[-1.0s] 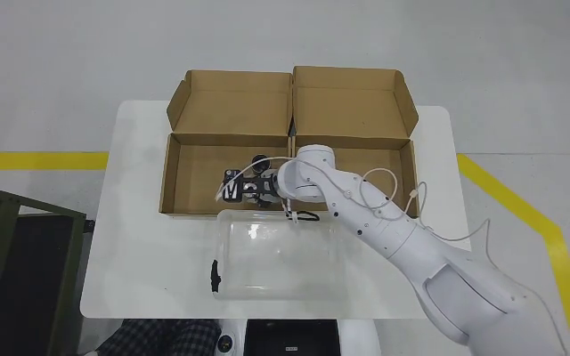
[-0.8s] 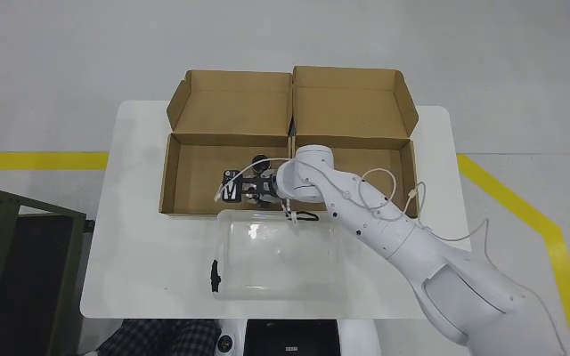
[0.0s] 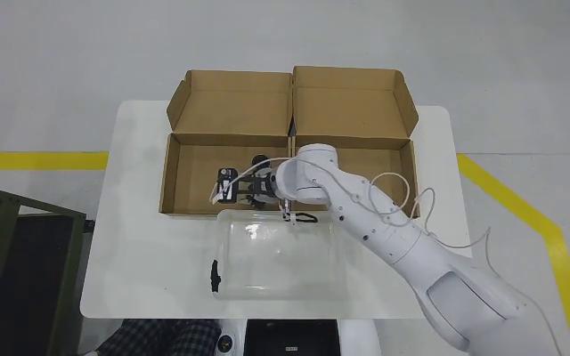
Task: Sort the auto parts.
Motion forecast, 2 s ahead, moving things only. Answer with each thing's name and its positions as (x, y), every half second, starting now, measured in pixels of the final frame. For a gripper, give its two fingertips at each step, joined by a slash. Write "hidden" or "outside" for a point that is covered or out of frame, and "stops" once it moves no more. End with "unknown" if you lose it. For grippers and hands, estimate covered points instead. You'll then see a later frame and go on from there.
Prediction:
robot's right gripper: (242, 204)/(243, 180) (234, 199)/(238, 169) (282, 194)/(298, 161) (326, 214)/(367, 166) (358, 221)/(408, 181)

